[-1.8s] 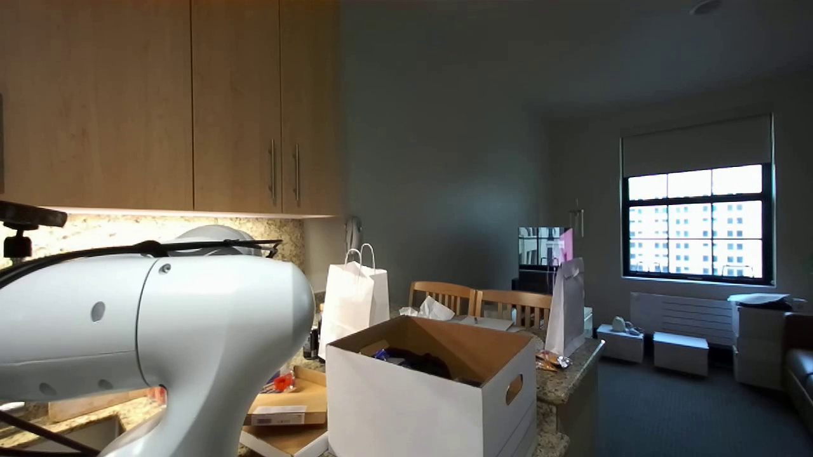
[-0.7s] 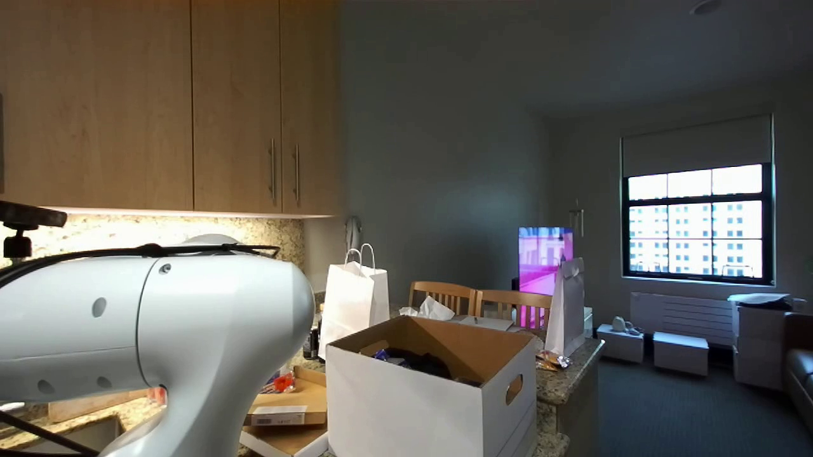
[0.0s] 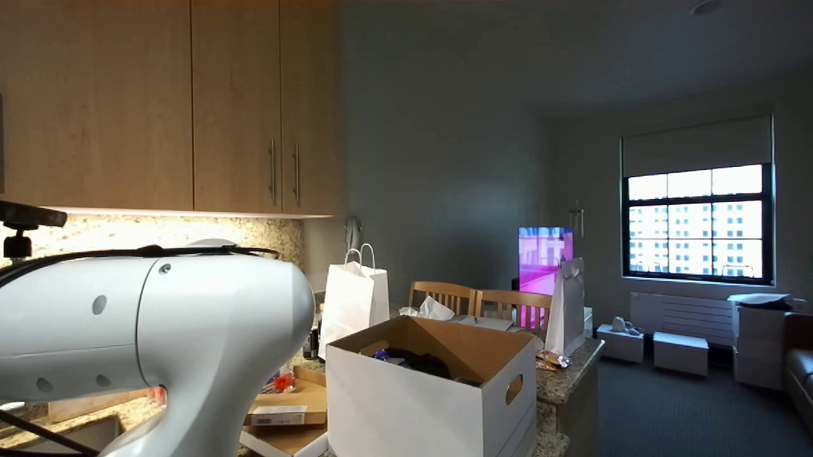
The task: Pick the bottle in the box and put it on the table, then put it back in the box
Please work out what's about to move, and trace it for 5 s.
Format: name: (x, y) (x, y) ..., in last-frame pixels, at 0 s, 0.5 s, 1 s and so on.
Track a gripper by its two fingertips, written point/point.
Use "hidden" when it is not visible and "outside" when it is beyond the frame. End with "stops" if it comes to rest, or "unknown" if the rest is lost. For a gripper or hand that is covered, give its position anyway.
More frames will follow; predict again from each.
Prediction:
gripper: (235, 397)/(226, 395) (229, 408)/(219, 407) (230, 415)/(220, 414) (236, 413)/(227, 411) (239, 410)/(230, 405) (246, 408)/(239, 404) (246, 409)/(242, 405) (245, 405)/(244, 405) (243, 408)/(243, 408) (250, 408)/(247, 406) (258, 404)/(252, 400)

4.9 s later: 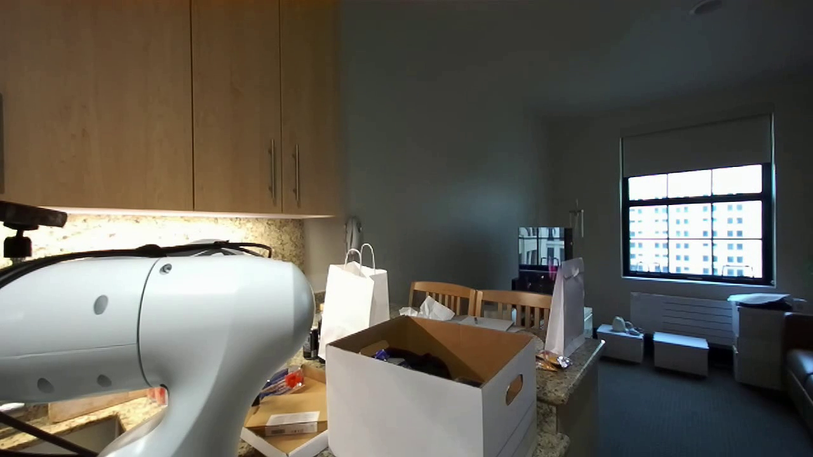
gripper: (257, 405)/(251, 401) (261, 403)/(257, 399) (260, 401)/(257, 400) (258, 401)/(256, 400) (253, 395)/(248, 391) (254, 402)/(249, 398) (258, 402)/(253, 399) (260, 401)/(257, 399) (259, 400)/(257, 398) (257, 383)/(254, 382) (255, 368)/(252, 368)

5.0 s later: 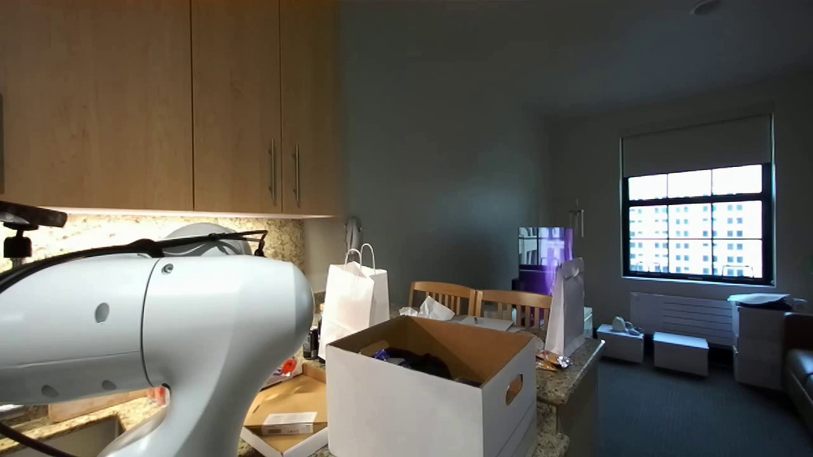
red bottle in blue blister pack: (278, 368) (277, 367) (282, 352) (291, 330) (299, 308) (320, 290) (342, 272) (364, 259) (385, 252) (401, 249) hidden
gripper: (255, 368)/(252, 368) (251, 364)/(249, 365) (253, 344)/(251, 346) (252, 313)/(251, 317) (263, 284)/(264, 289) (286, 265)/(290, 270) (302, 250)/(309, 256) (326, 241)/(334, 247) (344, 233)/(353, 239) (361, 225)/(371, 232) (373, 218)/(384, 227)

